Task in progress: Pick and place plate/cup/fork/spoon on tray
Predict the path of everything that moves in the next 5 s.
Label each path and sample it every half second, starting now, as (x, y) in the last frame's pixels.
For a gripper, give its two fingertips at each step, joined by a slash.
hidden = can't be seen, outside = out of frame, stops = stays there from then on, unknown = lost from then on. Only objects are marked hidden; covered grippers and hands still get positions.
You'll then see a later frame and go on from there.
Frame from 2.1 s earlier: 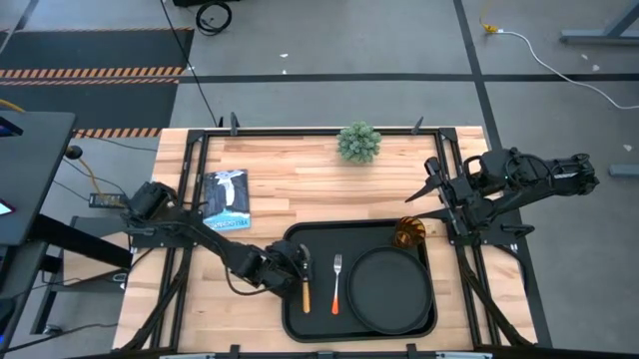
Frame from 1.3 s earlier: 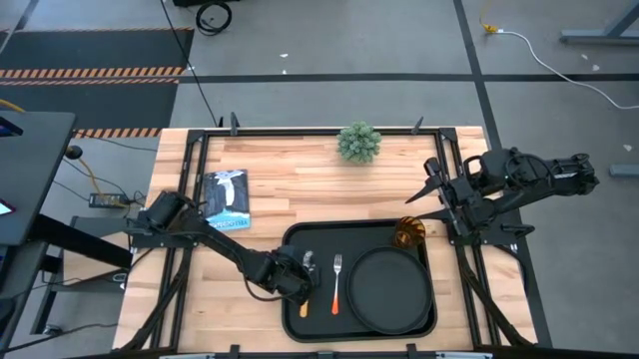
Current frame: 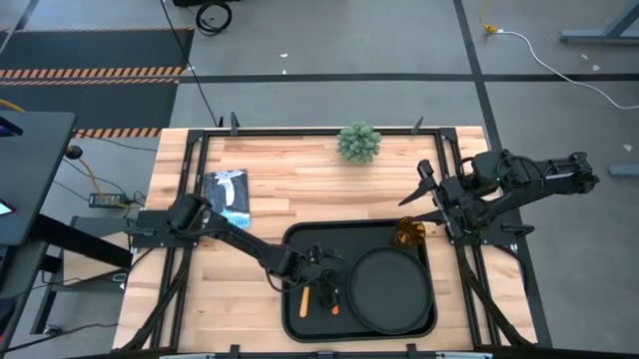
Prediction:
fork with orange handle: (336, 284) (336, 284) (336, 284) (336, 284) (334, 283) (330, 281) (330, 281) (326, 280) stops
robot's left gripper: (339, 276)/(342, 283) (343, 280)/(344, 288) (345, 279)/(346, 287) (345, 277)/(346, 285) (342, 275)/(343, 283) (336, 272)/(337, 280) (337, 273)/(338, 281) (332, 269)/(332, 276) (328, 268)/(329, 276) (328, 267)/(329, 275) (334, 241)/(335, 248)

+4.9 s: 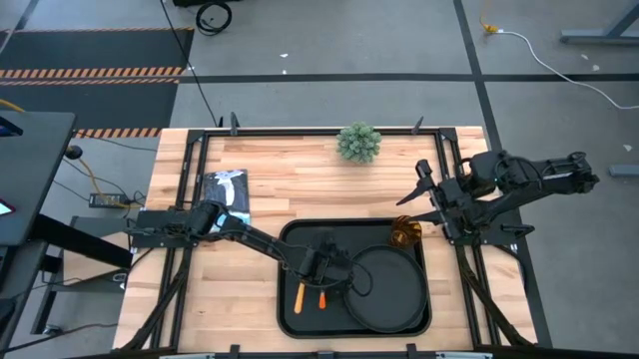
robot's left gripper: (335, 251)/(335, 258) (333, 208)/(332, 214) (317, 210)/(317, 213) (310, 235)/(310, 235) (297, 210)/(297, 211) (289, 220)/(289, 220) (276, 235)/(276, 235) (272, 237)/(272, 238) (272, 244)/(272, 245) (265, 240)/(265, 241) (255, 216)/(255, 217)
robot's right gripper: (403, 221)/(397, 205) (389, 206)/(387, 190) (373, 231)/(371, 218) (366, 249)/(366, 237) (377, 260)/(380, 249) (376, 280)/(379, 272) (353, 289)/(355, 281) (342, 285)/(344, 277) (325, 283)/(327, 274) (325, 260)/(325, 255) (332, 228)/(332, 225)

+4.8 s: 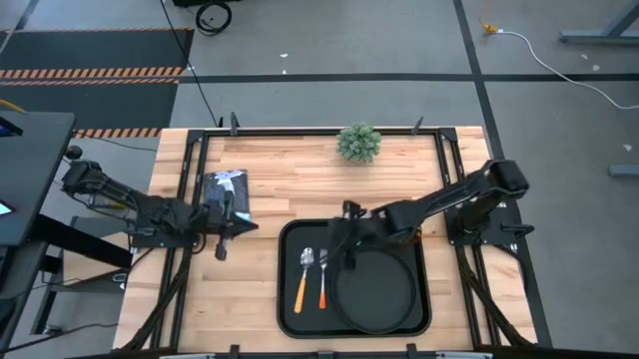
robot's left gripper: (258, 227)/(258, 228) (251, 212)/(251, 212) (242, 205)/(242, 206) (242, 200)/(242, 201) (242, 201)/(242, 201) (240, 201)/(240, 201) (239, 210)/(239, 211) (240, 207)/(240, 207) (242, 205)/(242, 205) (244, 210)/(244, 210) (245, 203)/(245, 204)
robot's right gripper: (328, 241)/(329, 237) (346, 211)/(347, 208) (375, 191)/(376, 188) (386, 184)/(386, 182) (390, 177)/(390, 176) (397, 162)/(397, 162) (399, 166)/(399, 166) (416, 159)/(416, 159) (420, 155)/(420, 155) (411, 165)/(411, 164) (410, 166)/(410, 166)

